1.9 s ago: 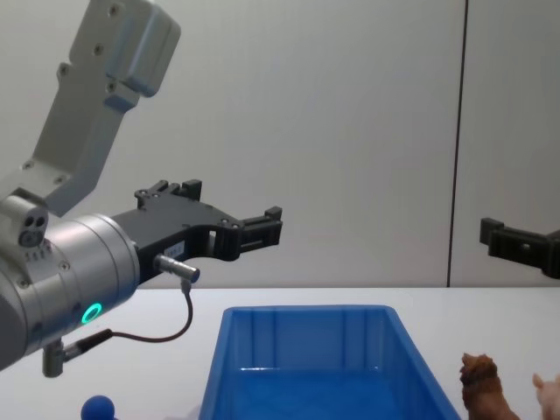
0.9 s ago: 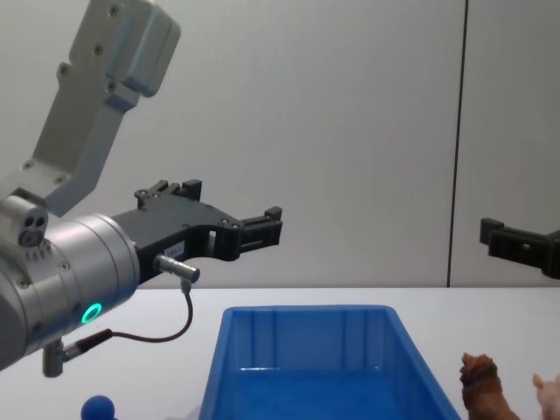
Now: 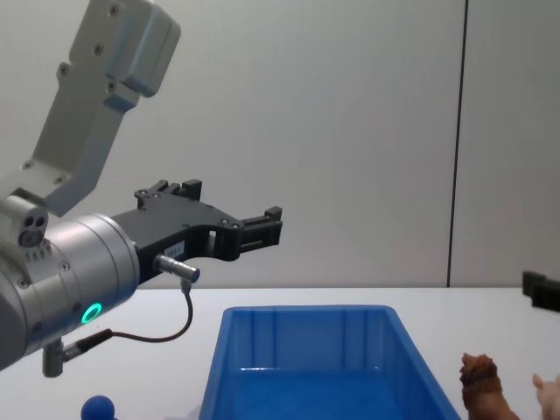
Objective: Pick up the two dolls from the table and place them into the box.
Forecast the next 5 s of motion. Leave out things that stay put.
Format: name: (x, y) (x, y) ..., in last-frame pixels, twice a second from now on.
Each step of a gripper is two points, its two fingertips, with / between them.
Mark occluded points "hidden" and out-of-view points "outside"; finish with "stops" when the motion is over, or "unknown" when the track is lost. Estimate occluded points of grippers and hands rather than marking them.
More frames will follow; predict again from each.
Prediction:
pink toy pig: (553, 403) (553, 403) (553, 403) (553, 396) (552, 360) (531, 292) (446, 263) (345, 358) (300, 414) (297, 417) (297, 417)
right gripper: (529, 283)/(558, 272) (544, 357)/(558, 342) (540, 401)/(558, 385) outside (557, 384)/(558, 375) (523, 318)/(542, 310) (437, 286)/(460, 278) (360, 296)/(402, 283) (336, 300)/(400, 283) (372, 312)/(442, 295) (425, 335)/(496, 321)

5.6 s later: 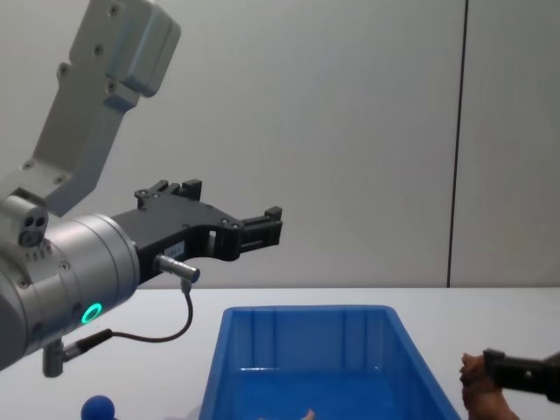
brown toy lion: (490, 399) (491, 399) (491, 399) (481, 372) (463, 327) (436, 299) (375, 338) (327, 371) (330, 379) (333, 388) (333, 388)
left gripper: (275, 220)/(193, 191) (275, 220)/(193, 191) (275, 220)/(193, 191) (275, 220)/(193, 191) (275, 220)/(193, 191) (275, 220)/(193, 191) (275, 220)/(193, 191) (275, 220)/(193, 191) (275, 220)/(193, 191) (275, 220)/(193, 191) (233, 253)/(152, 226)
right gripper: (490, 362)/(558, 353) (508, 384)/(558, 379) (526, 406)/(558, 404) (512, 390)/(538, 388) (475, 349)/(501, 344) (435, 314)/(464, 304) (380, 298)/(428, 286) (346, 284)/(411, 270) (399, 276)/(473, 264) (452, 268)/(536, 257) (468, 267)/(552, 257)

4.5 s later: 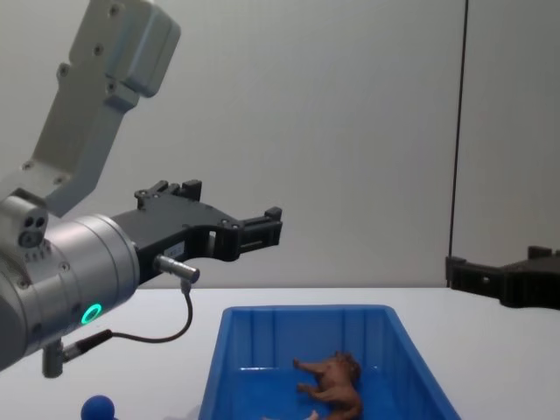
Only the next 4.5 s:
pink toy pig: (299, 417) (299, 417) (299, 417) (299, 417) (299, 417) (299, 417) (299, 417) (302, 418) (308, 418) (314, 418)
blue rounded doll: (99, 414) (99, 414) (99, 414) (99, 414) (98, 411) (96, 405) (111, 367) (155, 326) (200, 353) (245, 380)
left gripper: (275, 220)/(193, 191) (233, 253)/(152, 226) (175, 315)/(93, 290) (129, 375)/(54, 354) (111, 403)/(50, 387) (108, 398)/(66, 388) (122, 359)/(93, 353) (175, 293)/(141, 284) (248, 263)/(197, 250) (321, 233)/(253, 217)
right gripper: (452, 268)/(536, 257) (468, 267)/(552, 257) (476, 266)/(558, 256) stops

